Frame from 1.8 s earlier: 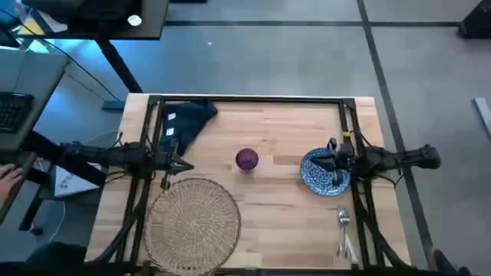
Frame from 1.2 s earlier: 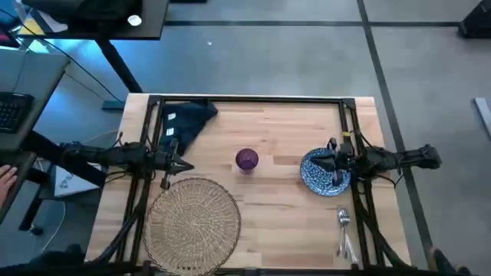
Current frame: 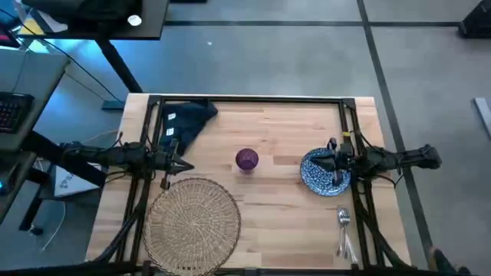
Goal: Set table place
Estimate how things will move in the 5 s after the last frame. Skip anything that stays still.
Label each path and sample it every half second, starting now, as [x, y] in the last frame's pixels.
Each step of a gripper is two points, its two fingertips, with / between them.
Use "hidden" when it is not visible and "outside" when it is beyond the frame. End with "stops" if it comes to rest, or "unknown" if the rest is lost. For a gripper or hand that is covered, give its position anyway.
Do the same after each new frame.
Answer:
left gripper: [194, 166]/[194, 168] [194, 166]/[194, 168] [194, 166]/[194, 168] [194, 166]/[194, 168] [195, 167]/[195, 169] [189, 151]/[189, 153] [201, 146]/[200, 152] [222, 149]/[222, 159] [242, 151]/[240, 166] [249, 153]/[246, 170] [250, 157]/[248, 175]

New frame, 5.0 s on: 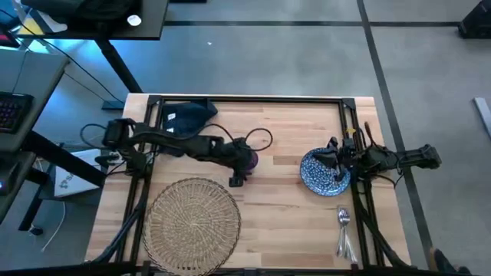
purple cup: [246, 160] [246, 160] [246, 160] [246, 160] [246, 160] [246, 160] [246, 160] [245, 160] [251, 160] [254, 163] [250, 170]
left gripper: [250, 157]/[248, 175] [250, 158]/[248, 177] [246, 157]/[244, 176] [235, 161]/[233, 177] [234, 169]/[232, 185] [248, 161]/[245, 180] [251, 157]/[248, 175] [250, 156]/[247, 172] [252, 155]/[247, 171] [254, 158]/[246, 172] [255, 162]/[242, 176]
right gripper: [311, 154]/[311, 156] [314, 148]/[314, 150] [306, 146]/[306, 149] [276, 146]/[274, 153] [265, 144]/[264, 155] [269, 142]/[269, 153] [271, 143]/[270, 155] [271, 146]/[271, 158] [270, 152]/[270, 165] [267, 155]/[268, 167] [263, 155]/[266, 170]

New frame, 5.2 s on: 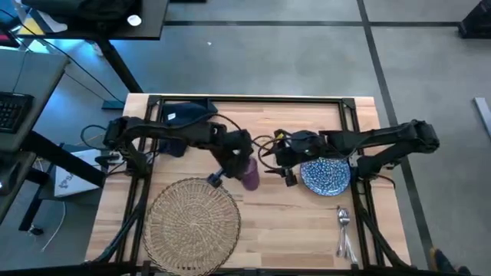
purple cup: [249, 174] [255, 187] [258, 183] [262, 166] [265, 151] [265, 149] [265, 150] [277, 134] [299, 122] [309, 120] [303, 123]
left gripper: [254, 163]/[241, 179] [259, 170]/[245, 189] [261, 166]/[248, 186] [262, 153]/[253, 172] [263, 142]/[257, 160] [264, 141]/[259, 160] [264, 137]/[259, 161] [244, 150]/[240, 164] [243, 153]/[241, 161] [259, 143]/[259, 151] [277, 131]/[278, 137]
right gripper: [262, 156]/[265, 172] [259, 167]/[266, 185] [263, 162]/[268, 179] [264, 152]/[266, 172] [265, 144]/[264, 166] [261, 143]/[261, 163] [262, 145]/[261, 163] [277, 131]/[271, 146] [302, 121]/[291, 132] [314, 120]/[301, 129] [309, 123]/[296, 132]

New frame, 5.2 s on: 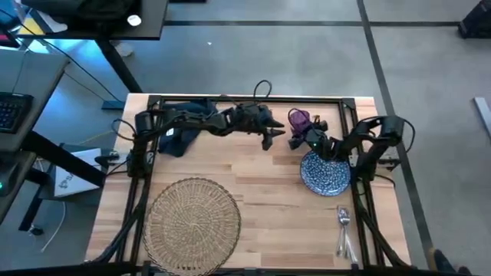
purple cup: [299, 124] [295, 125] [291, 126] [290, 128] [288, 130] [288, 130] [287, 128] [289, 127] [291, 128] [293, 128] [299, 131]
left gripper: [285, 126]/[285, 132] [292, 116]/[291, 123] [295, 119]/[289, 129] [295, 120]/[288, 130] [292, 121]/[285, 132] [292, 121]/[284, 131] [292, 120]/[283, 129] [292, 119]/[283, 129] [291, 119]/[283, 129] [290, 118]/[284, 130] [280, 126]/[278, 134]
right gripper: [305, 124]/[292, 133] [301, 125]/[287, 135] [296, 126]/[283, 136] [295, 128]/[283, 137] [293, 130]/[281, 139] [294, 127]/[280, 139] [295, 124]/[280, 139] [300, 124]/[286, 140] [306, 125]/[292, 141] [312, 126]/[299, 143] [313, 132]/[303, 148]

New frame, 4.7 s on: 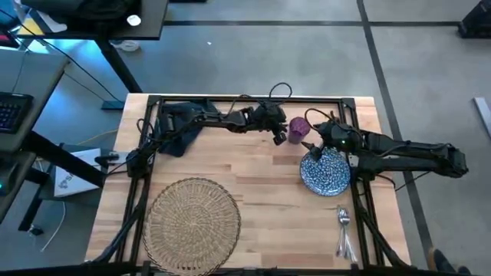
blue patterned plate: [325, 172] [325, 172] [325, 172] [325, 172] [325, 172] [325, 171] [324, 169] [323, 170] [321, 172] [309, 178] [303, 178]
left gripper: [289, 124]/[285, 133] [274, 127]/[274, 135] [248, 146]/[249, 154] [228, 172]/[230, 182] [222, 186]/[223, 197] [222, 186]/[222, 197] [224, 181]/[225, 192] [222, 182]/[223, 193] [219, 182]/[220, 193] [214, 186]/[215, 197] [206, 194]/[206, 205]
right gripper: [314, 125]/[302, 142] [313, 136]/[304, 153] [312, 151]/[306, 168] [321, 164]/[314, 178] [330, 178]/[322, 186] [330, 186]/[325, 190] [326, 185]/[324, 188] [325, 186]/[323, 189] [322, 188]/[320, 191] [314, 192]/[311, 195] [309, 191]/[307, 194]

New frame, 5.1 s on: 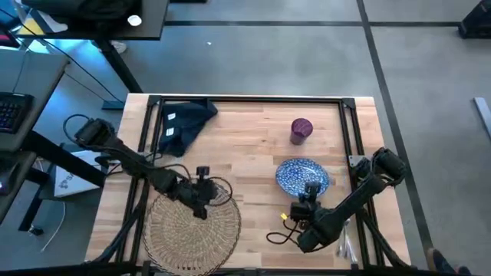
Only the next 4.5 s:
blue patterned plate: [302, 178] [296, 176] [286, 172] [273, 172] [272, 171] [272, 172] [266, 173] [272, 174] [256, 180] [252, 177]
round woven placemat: [192, 227] [192, 227] [192, 227] [196, 225] [222, 205] [223, 204] [234, 200] [248, 189] [249, 189] [252, 186]
left gripper: [205, 195]/[204, 206] [203, 199]/[201, 209] [197, 206]/[195, 216] [208, 205]/[206, 215] [231, 185]/[230, 195] [186, 202]/[186, 212] [208, 201]/[207, 211] [222, 183]/[222, 193] [201, 189]/[202, 199] [208, 187]/[209, 197]
right gripper: [308, 191]/[306, 194] [304, 189]/[302, 192] [295, 187]/[293, 190] [285, 187]/[283, 190] [285, 187]/[282, 190] [284, 188]/[282, 191] [279, 189]/[277, 192] [284, 190]/[282, 193] [269, 195]/[266, 199] [263, 192]/[261, 195]

